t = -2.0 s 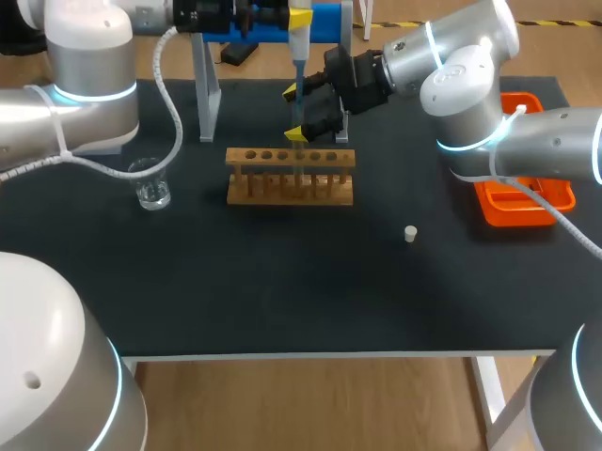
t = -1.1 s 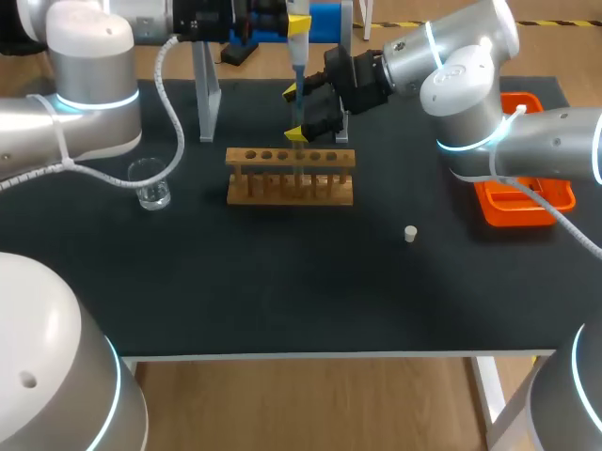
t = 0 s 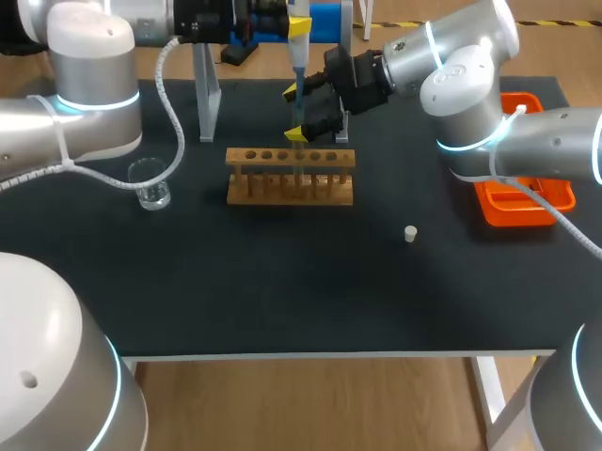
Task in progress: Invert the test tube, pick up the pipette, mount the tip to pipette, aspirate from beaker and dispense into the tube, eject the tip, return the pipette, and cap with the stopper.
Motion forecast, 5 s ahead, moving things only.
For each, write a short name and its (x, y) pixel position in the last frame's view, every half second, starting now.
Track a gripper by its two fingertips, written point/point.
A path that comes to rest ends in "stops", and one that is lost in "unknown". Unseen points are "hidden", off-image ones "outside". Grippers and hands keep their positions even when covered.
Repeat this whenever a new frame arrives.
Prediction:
robot's right gripper: (284, 136)/(281, 101) (284, 136)/(281, 101) (284, 135)/(282, 101) (301, 137)/(298, 101) (338, 118)/(339, 84) (358, 68)/(366, 26) (365, 50)/(374, 6) (361, 16)/outside outside outside outside

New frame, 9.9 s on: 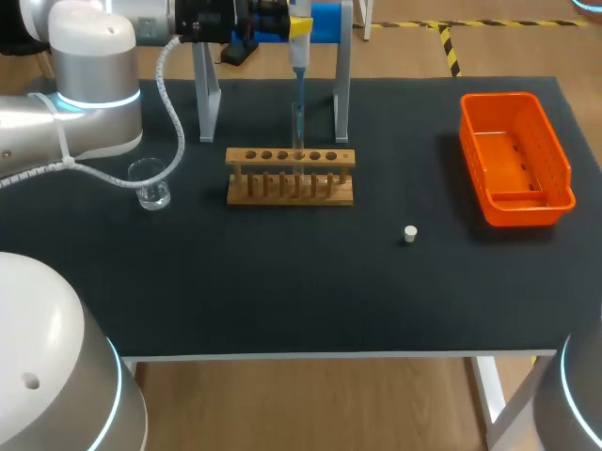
robot's right gripper: outside (370, 20)/outside (370, 23)/outside (376, 87)/(381, 52) (352, 116)/(355, 82) (329, 129)/(328, 94) (311, 141)/(306, 106) (304, 147)/(297, 113) (297, 155)/(293, 119) stops

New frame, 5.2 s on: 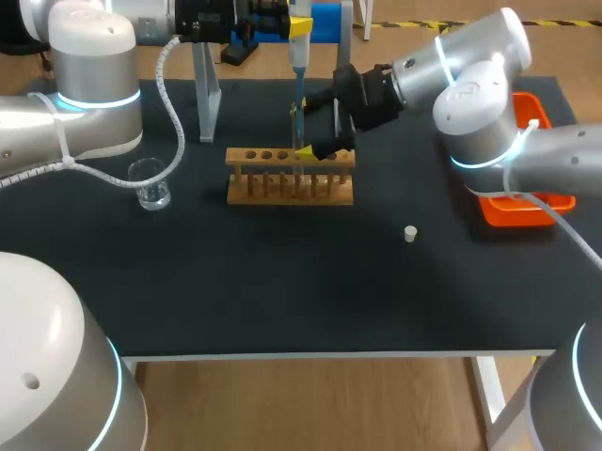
white and blue pipette: (300, 48) (300, 48) (301, 45) (302, 39) (302, 30) (302, 22) (303, 13) (280, 55) (280, 104) (294, 118) (298, 117)
robot's left gripper: (310, 13)/(312, 21) (310, 13)/(312, 21) (312, 11)/(314, 19) (313, 2)/(315, 11) outside/(320, 0) outside outside (291, 15)/(295, 25) (285, 78)/(289, 89) (307, 91)/(311, 102) (308, 90)/(312, 100)

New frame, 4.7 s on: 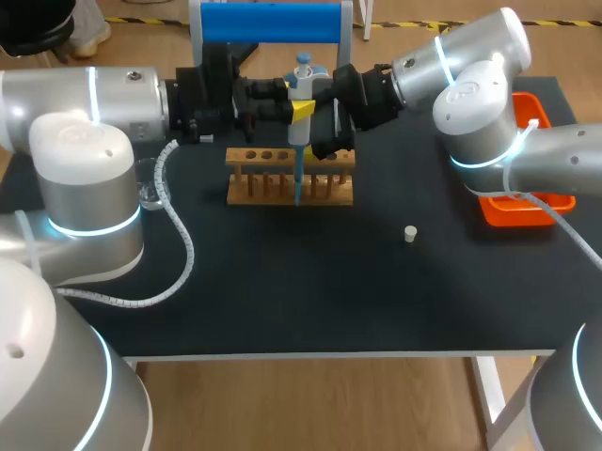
robot's right gripper: (293, 155)/(289, 119) (293, 155)/(289, 119) (300, 153)/(297, 117) (340, 149)/(336, 113) (383, 142)/(373, 102) (359, 149)/(350, 109) (328, 145)/(322, 105) (305, 141)/(301, 106) (292, 139)/(288, 108) (285, 135)/(282, 110) (280, 133)/(278, 114)

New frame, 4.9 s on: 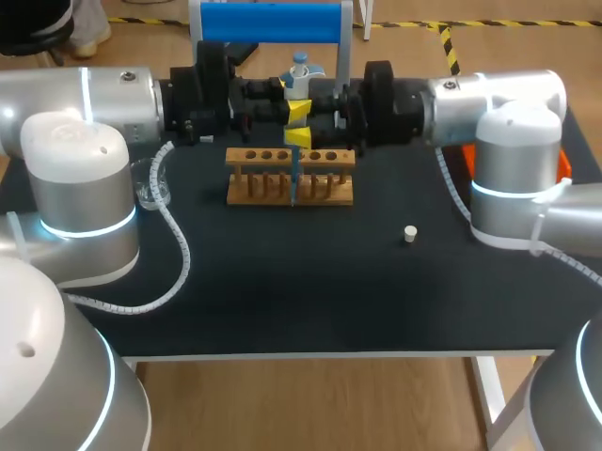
white and blue pipette: (297, 116) (297, 118) (301, 118) (333, 116) (407, 96) (477, 78) (531, 70) (560, 76) (562, 82) stops
robot's left gripper: (306, 91)/(310, 101) (307, 92)/(311, 102) (306, 91)/(311, 103) (301, 78)/(316, 115) stops
robot's right gripper: (280, 134)/(278, 114) (278, 129)/(277, 118) (281, 129)/(280, 118) (312, 127)/(310, 116) (393, 104)/(388, 93) (466, 84)/(461, 74) (518, 77)/(514, 67) (551, 84)/(547, 74) (551, 88)/(547, 78) stops

